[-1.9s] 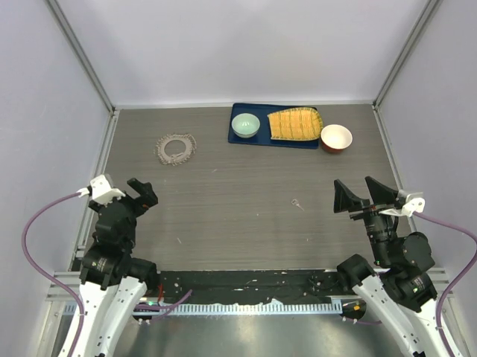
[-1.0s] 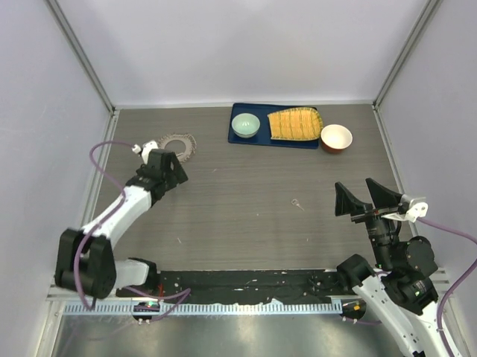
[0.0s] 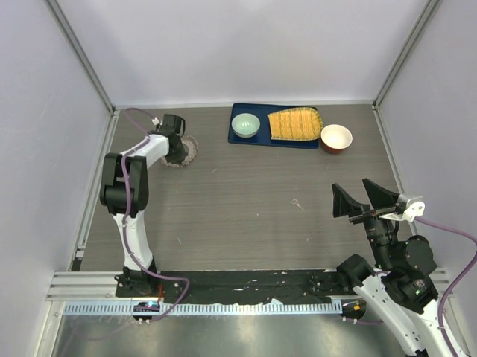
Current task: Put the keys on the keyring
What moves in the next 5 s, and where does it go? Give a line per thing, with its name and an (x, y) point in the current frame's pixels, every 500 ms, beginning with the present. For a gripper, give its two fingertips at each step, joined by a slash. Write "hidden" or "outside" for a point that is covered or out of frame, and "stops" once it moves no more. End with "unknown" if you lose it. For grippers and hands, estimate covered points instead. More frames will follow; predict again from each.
metal disc with keyrings: (178, 150) (203, 199) (218, 221) (218, 219) (219, 217) (229, 212) stops
robot's left gripper: (181, 162)/(181, 162) (211, 208)/(212, 208) (232, 220)/(238, 221) (202, 216)/(223, 214) (200, 233)/(220, 228) (228, 223)/(245, 219) (205, 217)/(219, 215) (206, 224)/(214, 223) (215, 227)/(221, 226) stops

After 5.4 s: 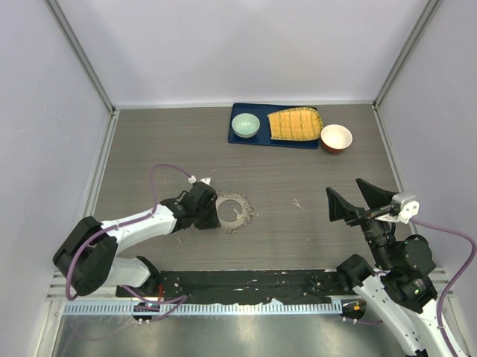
robot's left gripper: (216, 225)/(219, 224) (216, 224)/(218, 224) (218, 219)/(218, 219) (214, 221)/(221, 221) (216, 220)/(222, 221) (212, 217)/(218, 218) (210, 216)/(215, 216) (212, 218)/(218, 219) (213, 220)/(218, 220) (214, 221)/(216, 221) (215, 214)/(215, 214)
robot's right gripper: (328, 186)/(356, 177) (328, 186)/(356, 177) (327, 186)/(356, 177) (327, 187)/(355, 177) (327, 187)/(355, 177) (327, 187)/(355, 177) (327, 187)/(355, 177) (327, 187)/(355, 177) (327, 187)/(355, 177) (327, 187)/(355, 177) (315, 188)/(342, 175)

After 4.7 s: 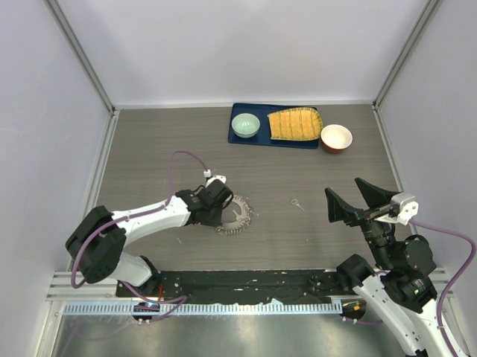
metal disc with keyrings: (232, 214) (229, 208) (218, 215) (226, 215) (231, 214) (222, 228) (225, 225) stops
robot's left gripper: (215, 221)/(215, 221) (216, 205)/(216, 205) (215, 195)/(215, 195) (222, 198)/(222, 198) (226, 196)/(226, 196) (224, 198)/(224, 198) (225, 202)/(225, 202) (233, 209)/(233, 209) (234, 209)/(234, 209) (236, 208)/(236, 208) (215, 193)/(228, 204)
robot's right gripper: (327, 187)/(355, 177) (296, 189)/(319, 174) (255, 198)/(270, 183) (240, 205)/(249, 193) (230, 210)/(234, 198) (225, 223)/(226, 211) (236, 206)/(242, 196) (234, 214)/(237, 205) (233, 216)/(234, 211) (233, 213)/(233, 213) (233, 211)/(233, 211)

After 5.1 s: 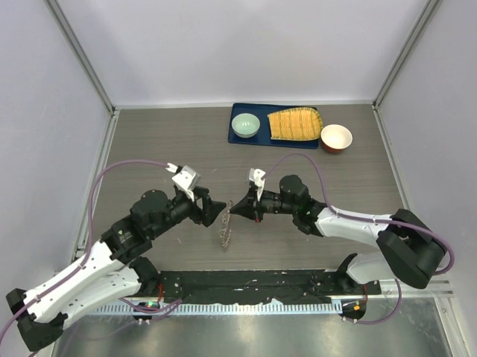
metal disc with keyrings: (227, 225) (234, 209) (241, 215) (243, 223) (243, 229) stops
robot's left gripper: (210, 191)/(226, 204) (202, 201)/(219, 215) (213, 209)/(227, 223) (223, 204)/(233, 218) (228, 204)/(237, 219) (233, 210)/(238, 221) (234, 207)/(238, 217) (236, 212)/(241, 223) (237, 218)/(241, 228) (241, 218)/(244, 228) (233, 208)/(238, 218)
robot's right gripper: (231, 210)/(231, 210) (233, 190)/(233, 190) (246, 207)/(246, 207) (245, 211)/(245, 211) (246, 216)/(246, 216) (244, 217)/(244, 217) (244, 217)/(244, 217) (244, 216)/(244, 216) (243, 211)/(243, 211) stops

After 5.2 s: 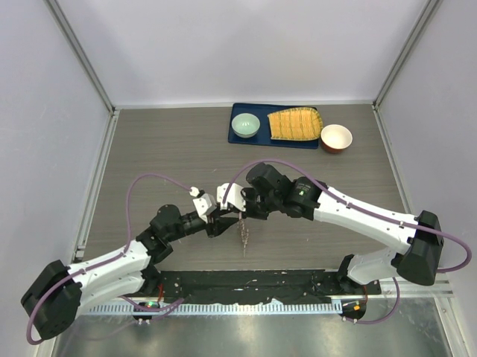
metal disc with keyrings: (244, 228) (242, 230) (243, 230) (239, 225) (232, 223) (228, 221) stops
robot's left gripper: (234, 210)/(238, 218) (237, 208)/(240, 215) (240, 212)/(241, 214) (238, 211)/(238, 211) (228, 212)/(228, 212) (225, 211)/(225, 211) stops
robot's right gripper: (243, 211)/(243, 211) (244, 213)/(244, 213) (244, 213)/(244, 213) (242, 217)/(244, 200) (267, 187)/(289, 171) (287, 192)/(298, 188) (292, 198)/(299, 194) (293, 190)/(303, 189) (296, 200)/(311, 204) (292, 199)/(306, 204) (293, 201)/(304, 203)

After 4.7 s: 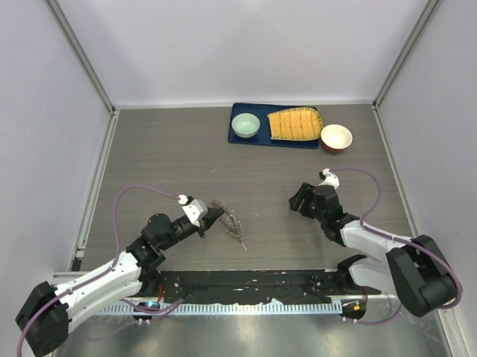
robot's right gripper: (291, 200)/(305, 204) (293, 199)/(301, 200) (292, 201)/(297, 202) (292, 201)/(296, 201) (291, 196)/(297, 196) (294, 202)/(300, 200) (294, 203)/(299, 201) stops

